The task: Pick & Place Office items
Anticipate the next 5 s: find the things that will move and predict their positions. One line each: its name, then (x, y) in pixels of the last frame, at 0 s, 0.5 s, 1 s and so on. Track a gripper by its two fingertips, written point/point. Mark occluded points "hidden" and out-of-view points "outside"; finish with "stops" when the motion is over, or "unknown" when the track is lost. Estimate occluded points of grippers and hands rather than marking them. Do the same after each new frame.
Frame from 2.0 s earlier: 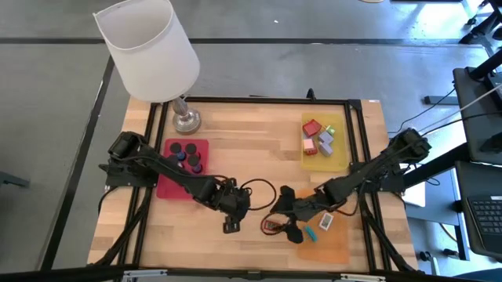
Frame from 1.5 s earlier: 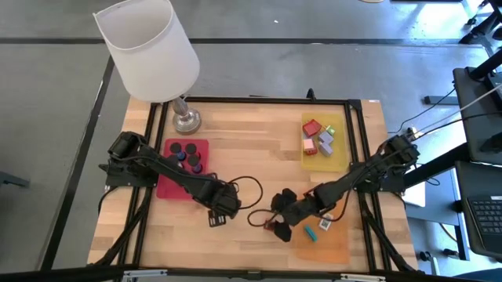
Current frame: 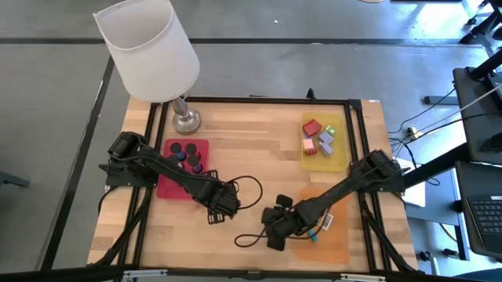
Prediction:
robot's left gripper: (216, 190)/(218, 203) (217, 191)/(219, 204) (218, 188)/(220, 201) (219, 187)/(222, 200) (228, 191)/(231, 204) (230, 189)/(233, 202) (231, 191)/(235, 203) (245, 194)/(249, 207) (230, 169)/(229, 186) (205, 147)/(207, 164) (196, 142)/(197, 157)
robot's right gripper: (268, 226)/(270, 217) (279, 212)/(282, 203) (310, 225)/(314, 215) (316, 223)/(321, 216) (311, 213)/(316, 207) (308, 210)/(315, 204) (320, 228)/(328, 218) (315, 245)/(312, 229) (313, 233)/(309, 217) (325, 205)/(321, 188) (335, 200)/(326, 185)

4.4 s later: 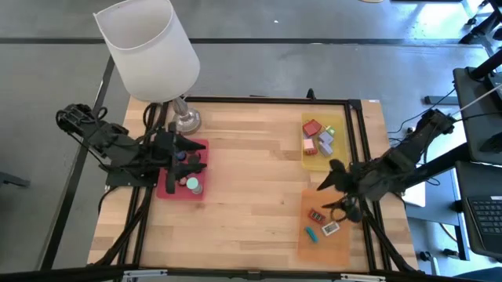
robot's left gripper: (207, 149)/(208, 166) (196, 143)/(198, 158) (191, 140)/(193, 155) (190, 137)/(192, 152) (194, 137)/(198, 152) (206, 150)/(211, 164) (236, 170)/(237, 184) (229, 151)/(229, 164) (210, 141)/(207, 152) (198, 140)/(195, 150) (197, 133)/(201, 140)
robot's right gripper: (322, 208)/(318, 191) (332, 200)/(324, 185) (347, 190)/(336, 175) (347, 184)/(337, 170) (338, 190)/(329, 176) (333, 187)/(325, 174) (333, 187)/(325, 174) (329, 190)/(321, 178) (328, 188)/(321, 177) (327, 187)/(321, 175) (324, 178)/(321, 166)

